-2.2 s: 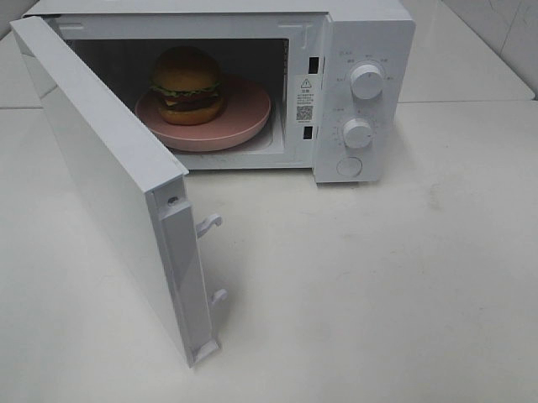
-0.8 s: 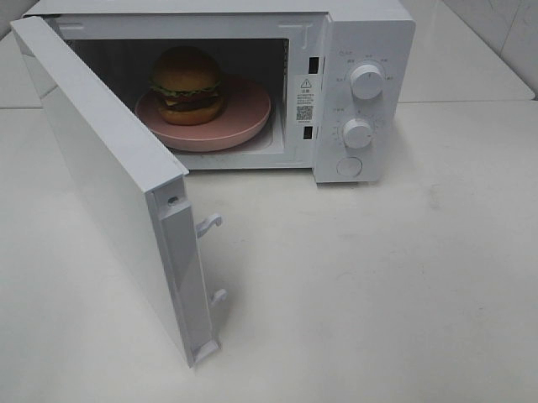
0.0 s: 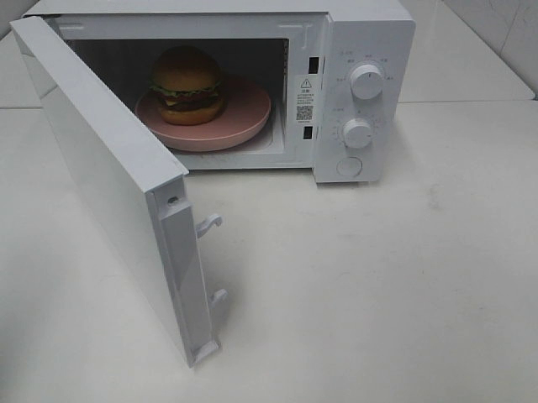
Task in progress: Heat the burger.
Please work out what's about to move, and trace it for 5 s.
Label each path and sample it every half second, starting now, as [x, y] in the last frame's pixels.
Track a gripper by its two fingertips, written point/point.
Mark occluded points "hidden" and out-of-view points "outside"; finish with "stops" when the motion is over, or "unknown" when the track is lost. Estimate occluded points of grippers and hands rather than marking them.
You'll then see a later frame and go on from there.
white microwave door: [111, 172] [111, 172] [111, 172] [111, 172] [111, 172] [134, 163] [161, 147] [175, 129] [182, 115] [182, 108] [182, 103]
left gripper: outside outside outside outside [44, 124]/[45, 136] [77, 114]/[79, 126] [108, 102]/[110, 113] [182, 97]/[184, 108] [227, 81]/[231, 89] [267, 81]/[273, 88] [281, 82]/[287, 89]

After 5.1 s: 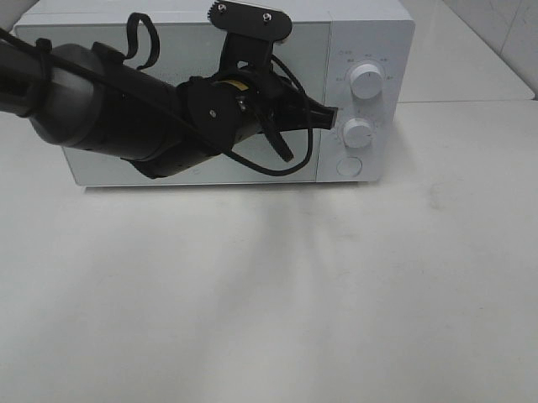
left gripper: [282, 82]/[289, 89] [287, 83]/[295, 91] [309, 147]/[323, 157] [241, 170]/[246, 182] [158, 186]/[151, 201] outside outside outside outside outside outside

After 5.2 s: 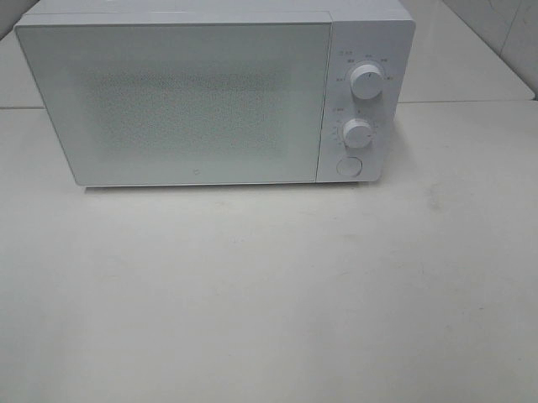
right gripper: outside outside outside outside outside [519, 82]/[526, 66] [509, 80]/[517, 64] [469, 110]/[478, 97] [416, 136]/[449, 134] [374, 155]/[431, 162] [375, 155]/[431, 161]

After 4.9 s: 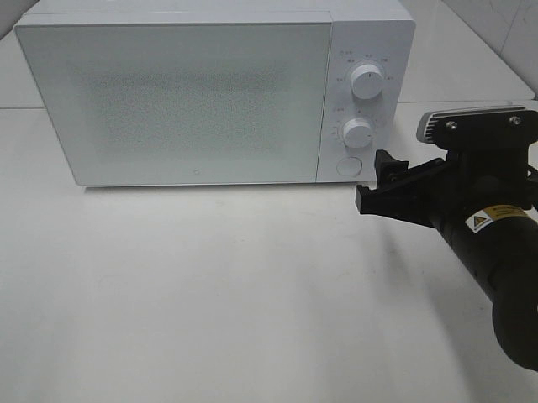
right gripper: [380, 154]/[438, 161] [356, 151]/[407, 156] [349, 133]/[395, 138] [342, 125]/[386, 129] [336, 120]/[380, 124] [335, 125]/[378, 128] [337, 127]/[376, 130] [340, 128]/[374, 131] [342, 129]/[372, 132] stops

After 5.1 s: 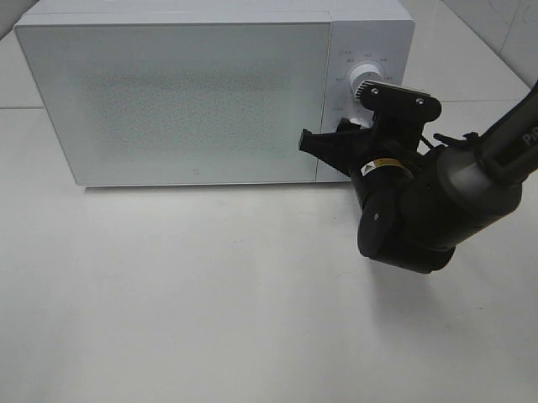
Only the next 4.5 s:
right gripper: [344, 126]/[371, 136] [350, 120]/[367, 141] [355, 118]/[362, 145] [357, 118]/[357, 146] [360, 118]/[353, 147] [362, 118]/[351, 146] [363, 114]/[352, 148] [366, 103]/[357, 154] [330, 131]/[349, 168] [295, 177]/[317, 198]

